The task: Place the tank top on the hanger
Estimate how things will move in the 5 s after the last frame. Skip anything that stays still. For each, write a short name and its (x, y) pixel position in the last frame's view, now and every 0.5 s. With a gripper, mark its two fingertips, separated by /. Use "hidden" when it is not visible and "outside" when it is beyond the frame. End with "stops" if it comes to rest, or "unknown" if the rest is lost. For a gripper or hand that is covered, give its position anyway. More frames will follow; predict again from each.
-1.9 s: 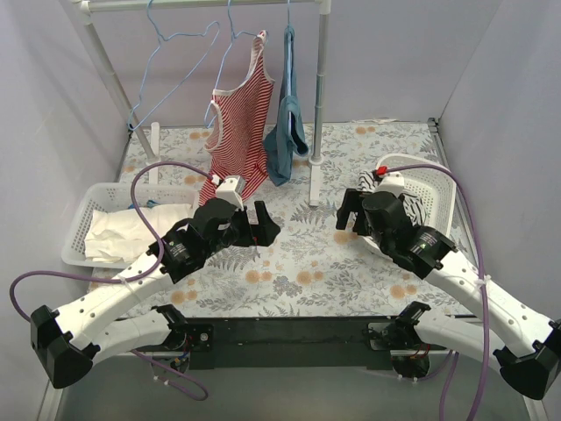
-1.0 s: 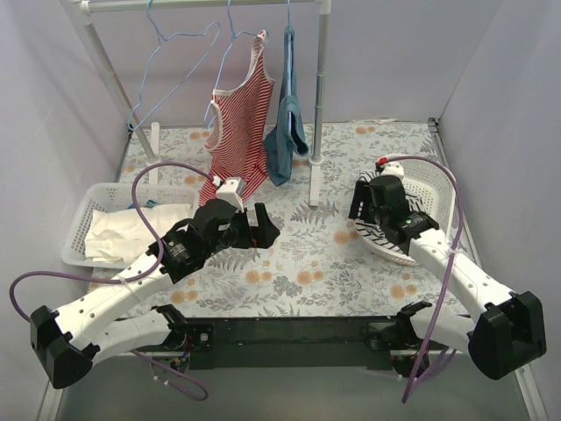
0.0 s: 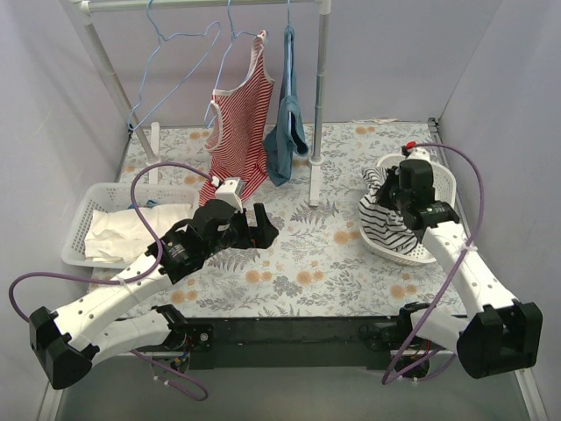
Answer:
black and white striped tank top: (388, 210) (369, 174) (301, 263) (288, 278) (288, 279) (287, 277) (291, 228) (292, 205) (285, 241) (283, 251) (283, 251)
robot's left gripper: (247, 229)/(277, 230) (246, 218)/(276, 219) (226, 208)/(259, 204) (240, 232)/(267, 228) (246, 237)/(265, 233) (262, 234)/(264, 234) (254, 194)/(256, 194) (231, 136)/(233, 136) (243, 232)/(245, 232) (231, 228)/(245, 224) (173, 96)/(202, 87)
robot's right gripper: (379, 192)/(379, 192) (386, 128)/(386, 128) (289, 225)/(289, 225) (304, 246)/(325, 240) (326, 239)/(348, 239) (331, 245)/(341, 245) (332, 194)/(332, 194) (346, 132)/(346, 132) (328, 247)/(332, 246) (327, 250)/(340, 248) (325, 243)/(338, 240)

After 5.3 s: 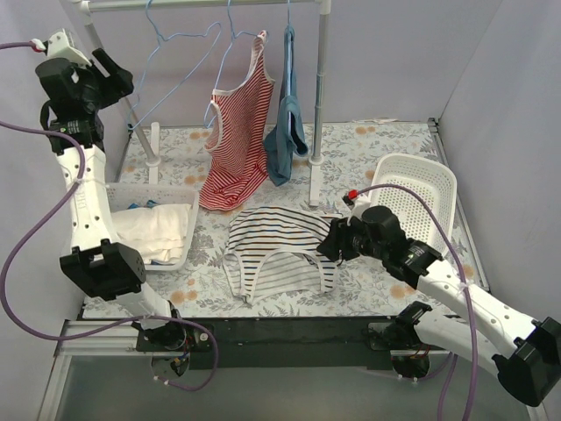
light blue wire hanger: (169, 63) (169, 63) (170, 63) (168, 55) (162, 55) (174, 82) (232, 125) (270, 194) (247, 229) (248, 247) (250, 260)
robot's left gripper: (109, 83)/(131, 73) (127, 72)/(146, 70) (158, 81)/(167, 81) (160, 71)/(162, 71) (154, 76)/(156, 76) (146, 103)/(148, 103) (259, 151)/(261, 153) (251, 208)/(253, 209) (236, 239)/(238, 239) (241, 256)/(242, 257) (242, 262)/(243, 263)
robot's right gripper: (317, 248)/(330, 243) (313, 249)/(326, 243) (312, 246)/(325, 241) (313, 245)/(326, 240) (314, 244)/(327, 239) (319, 242)/(333, 236) (336, 243)/(350, 239) (333, 264)/(345, 261) (320, 288)/(332, 284) (326, 279)/(333, 277) (321, 281)/(331, 279)

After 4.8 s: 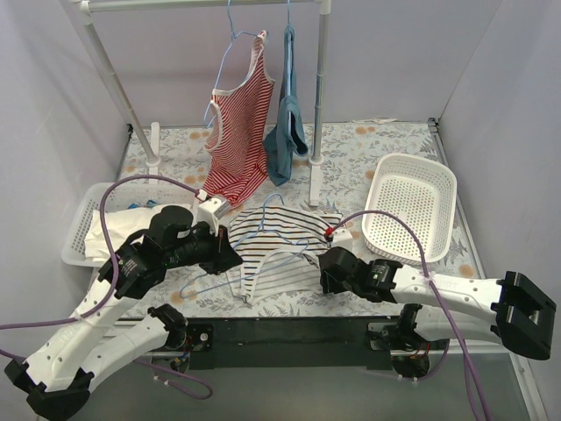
light blue wire hanger: (250, 255) (251, 264) (260, 265) (275, 257) (288, 245) (294, 241) (299, 237) (313, 238) (319, 242) (320, 244) (322, 245)
robot's left gripper: (242, 259)/(243, 260) (243, 266)/(245, 266) (249, 272)/(250, 273) (264, 265)/(265, 266) (281, 260)/(281, 261) (287, 251)/(288, 252) (289, 250)/(290, 252) (269, 223)/(280, 226) (262, 271)/(270, 270) (278, 294)/(286, 292) (290, 298)/(294, 297)
robot's right gripper: (321, 281)/(333, 278) (327, 281)/(328, 280) (328, 265)/(328, 265) (319, 246)/(319, 246) (320, 232)/(320, 232) (306, 223)/(325, 212) (296, 212)/(298, 211) (305, 208)/(307, 207) (309, 222)/(312, 220) stops

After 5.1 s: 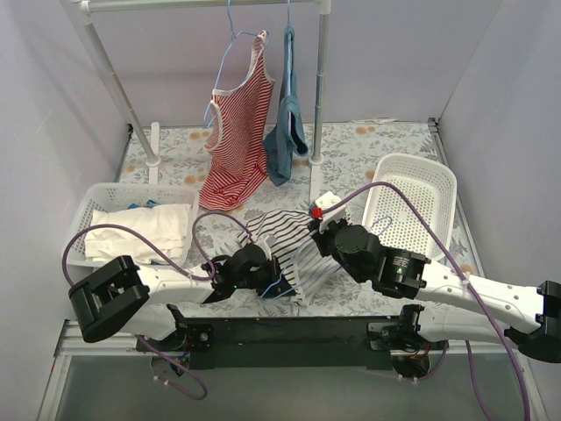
black and white striped tank top: (294, 251) (296, 253) (300, 251) (303, 250) (305, 250) (306, 248) (309, 246) (314, 243) (314, 243) (309, 240) (307, 231)
light blue wire hanger: (323, 246) (326, 246) (345, 230) (352, 228) (355, 230) (358, 231) (355, 226) (355, 221) (344, 211) (329, 199) (327, 167)
robot's left gripper: (294, 293)/(295, 293) (281, 276)/(282, 276) (264, 273)/(264, 272) (258, 275)/(259, 274) (255, 262)/(256, 262) (262, 252)/(263, 252) (272, 250)/(272, 250) (277, 235)/(278, 235) (270, 218)/(271, 218) (257, 207)/(269, 213) (209, 146)/(229, 162)
robot's right gripper: (311, 223)/(313, 221) (324, 213)/(327, 212) (342, 206)/(345, 205) (349, 203)/(352, 202) (353, 206)/(356, 206) (354, 208)/(357, 208) (351, 201)/(354, 201) (351, 191)/(354, 191) (339, 178)/(343, 177) (332, 168)/(335, 167) (322, 121)/(326, 120)

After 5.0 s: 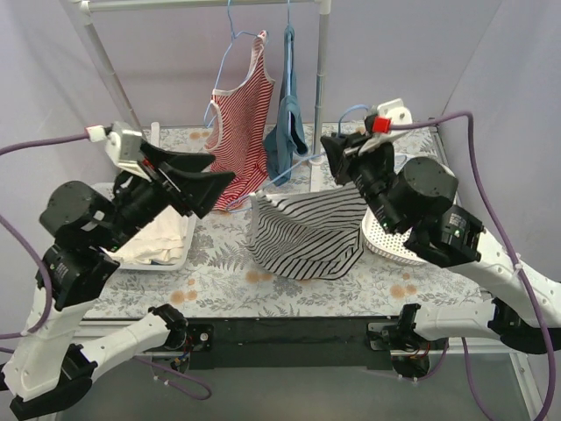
black and white striped tank top: (308, 231) (273, 248) (277, 265) (277, 265) (276, 265) (273, 264) (267, 257) (240, 246) (200, 221) (176, 144) (163, 121)
light blue wire hanger: (328, 167) (283, 173) (280, 203) (280, 202) (277, 202) (260, 199) (233, 192) (177, 182) (125, 138) (115, 50) (107, 37)
robot's left gripper: (216, 155)/(236, 169) (203, 148)/(222, 161) (226, 206)/(240, 217) (236, 228)/(249, 239) (242, 243)/(243, 244) (233, 246)/(235, 248) (213, 251)/(215, 251) (171, 244)/(173, 244) (143, 191)/(146, 190) (138, 122)/(142, 121) (140, 109)/(144, 109)
robot's right gripper: (326, 135)/(330, 133) (272, 132)/(275, 129) (270, 170)/(273, 167) (271, 170)/(274, 167) (268, 171)/(271, 168) (256, 183)/(273, 168) (270, 187)/(296, 169) (276, 191)/(303, 176) (261, 214)/(284, 197) (260, 218)/(282, 201) (261, 220)/(282, 204)

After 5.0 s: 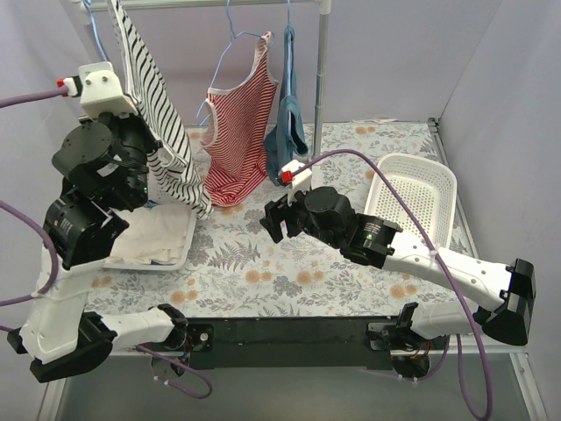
black and white striped tank top: (163, 121) (179, 123) (170, 125) (168, 127) (167, 133) (174, 142) (183, 137) stops
light blue wire hanger: (107, 37) (143, 37) (117, 43) (115, 53) (114, 69) (130, 79) (164, 62) (165, 53) (160, 63) stops
robot's left gripper: (133, 107)/(137, 107) (155, 99)/(158, 99) (143, 110)/(146, 109) (152, 123)/(155, 122) (145, 141)/(148, 140) (152, 143)/(155, 143) (166, 106)/(169, 106) (168, 102)/(170, 102) (142, 94)/(177, 87) (216, 116)/(250, 121) (251, 227)/(281, 232)
robot's right gripper: (261, 220)/(282, 203) (264, 224)/(285, 208) (265, 224)/(287, 208) (266, 226)/(287, 210) (267, 227)/(287, 211) (266, 229)/(287, 213) (267, 229)/(288, 213) (268, 229)/(289, 212) (269, 228)/(290, 212) (293, 219)/(319, 207) (326, 226)/(354, 221)

